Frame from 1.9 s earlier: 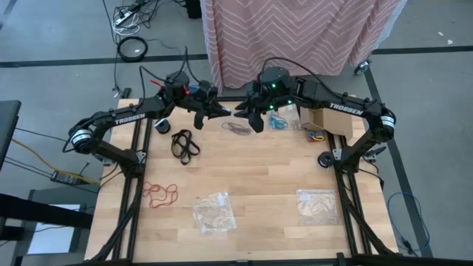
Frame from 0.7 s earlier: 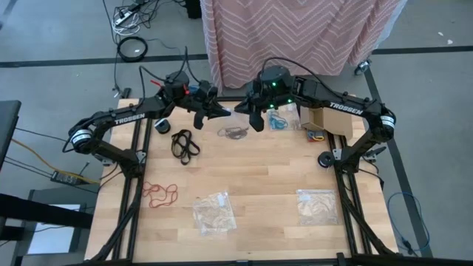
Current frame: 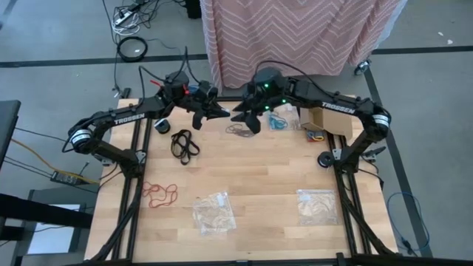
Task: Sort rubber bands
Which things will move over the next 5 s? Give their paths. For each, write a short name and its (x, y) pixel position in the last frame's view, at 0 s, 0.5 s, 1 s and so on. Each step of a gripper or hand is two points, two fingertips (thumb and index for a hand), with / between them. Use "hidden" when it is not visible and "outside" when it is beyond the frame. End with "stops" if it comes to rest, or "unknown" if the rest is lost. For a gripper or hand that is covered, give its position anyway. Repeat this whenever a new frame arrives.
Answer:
robot's right gripper: (233, 119)/(233, 113) (233, 115)/(233, 115) (232, 114)/(232, 114) (232, 115)/(232, 115) (232, 116)/(232, 115) (230, 115)/(231, 108) (231, 110)/(233, 103) (229, 107)/(230, 100) (228, 108)/(229, 102) stops

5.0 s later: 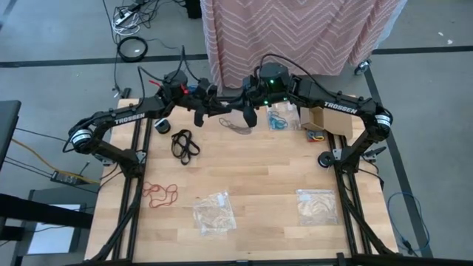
robot's right gripper: (228, 106)/(228, 104) (229, 106)/(229, 106) (231, 108)/(231, 108) (233, 111)/(233, 111) (235, 113)/(235, 112) (233, 113)/(233, 109) (232, 110)/(232, 105) (232, 113)/(232, 109) (234, 114)/(234, 114) stops

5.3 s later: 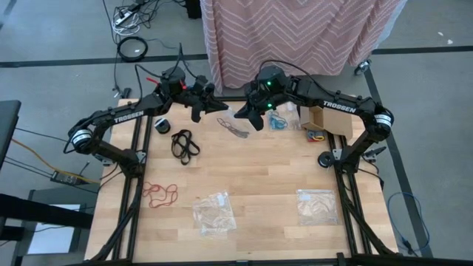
robot's left gripper: (228, 108)/(228, 108) (228, 108)/(228, 108) (228, 108)/(228, 108) (228, 108)/(228, 108) (228, 107)/(228, 107) (228, 106)/(228, 106) (221, 99)/(221, 99) (221, 103)/(221, 103) (225, 106)/(225, 106) stops
robot's right gripper: (235, 117)/(235, 117) (232, 114)/(232, 110) (232, 111)/(232, 109) (230, 109)/(230, 107) (230, 109)/(231, 107) (231, 109)/(231, 109) (232, 107)/(232, 107) (230, 107)/(230, 104) (229, 107)/(230, 102) (229, 110)/(229, 106) (229, 111)/(229, 107)

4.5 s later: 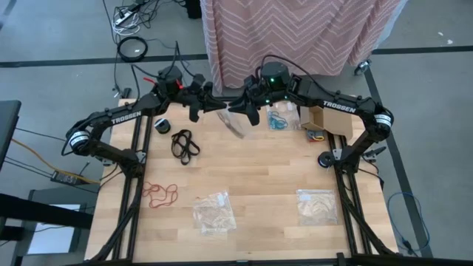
robot's left gripper: (226, 106)/(226, 106) (226, 106)/(226, 106) (227, 105)/(227, 105) (228, 107)/(228, 107) (227, 106)/(227, 106) (223, 100)/(223, 100) (220, 96)/(220, 96) (225, 104)/(225, 104) (228, 104)/(228, 104) stops

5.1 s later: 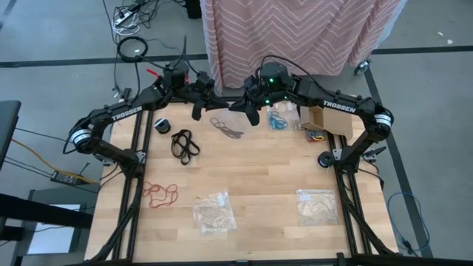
clear bag with gray rubber bands: (230, 121) (228, 118) (226, 114) (224, 112) (223, 111) (225, 111) (232, 115) (245, 117) (266, 117) (265, 120) (263, 122)
human hand: outside outside outside outside outside outside outside outside (228, 251)/(241, 256) (232, 249)/(251, 255) (234, 247)/(251, 255)
robot's left gripper: (228, 105)/(228, 105) (225, 100)/(225, 100) (224, 98)/(224, 98) (220, 93)/(220, 93) (220, 93)/(220, 93) (219, 93)/(219, 93) (224, 97)/(224, 97) (245, 105)/(245, 105) (266, 100)/(266, 100) (270, 98)/(270, 99) (271, 92)/(270, 93)
robot's right gripper: (231, 109)/(231, 109) (232, 110)/(232, 110) (234, 115)/(234, 115) (240, 121)/(240, 121) (243, 126)/(243, 126) (245, 129)/(246, 125) (252, 115)/(253, 111) (260, 101)/(263, 97) (267, 95)/(270, 92) (267, 96)/(270, 93) (263, 100)/(266, 97)

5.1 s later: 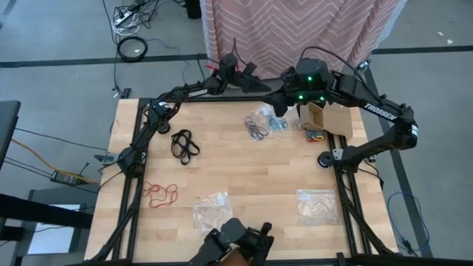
human hand: (234, 247)/(250, 255) (224, 247)/(243, 255) (215, 247)/(236, 255) outside outside outside outside outside outside outside outside
robot's left gripper: (271, 90)/(270, 91) (269, 79)/(268, 80) (268, 69)/(267, 69) (227, 80)/(227, 82) (209, 100)/(209, 102) (204, 130)/(204, 132) (205, 178)/(206, 180) (196, 203)/(196, 205) stops
robot's right gripper: (263, 100)/(266, 97) (263, 101)/(265, 98) (259, 93)/(260, 89) (264, 94)/(266, 91) (249, 128)/(250, 124) (240, 167)/(240, 163) (224, 193)/(224, 190) (261, 206)/(261, 206) (300, 240)/(303, 235) (324, 239)/(332, 227) (288, 212)/(289, 212)

